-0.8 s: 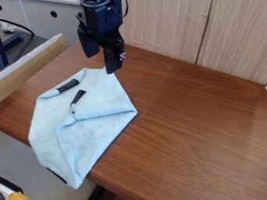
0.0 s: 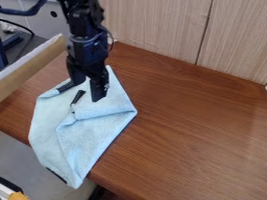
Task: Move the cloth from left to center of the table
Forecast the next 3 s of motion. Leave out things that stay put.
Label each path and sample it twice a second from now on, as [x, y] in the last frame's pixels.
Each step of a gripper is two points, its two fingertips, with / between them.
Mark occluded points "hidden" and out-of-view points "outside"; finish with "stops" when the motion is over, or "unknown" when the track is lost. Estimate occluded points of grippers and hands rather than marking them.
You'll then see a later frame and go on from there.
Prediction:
light blue cloth: [79, 121] [79, 121] [79, 121] [90, 119] [127, 121] [147, 123] [150, 124]
black robot gripper: [79, 83]/[98, 100] [77, 102]/[96, 117] [76, 108]/[95, 123] [88, 104]/[107, 119] [124, 104]/[143, 120] [144, 106]/[162, 123] [146, 102]/[163, 118]

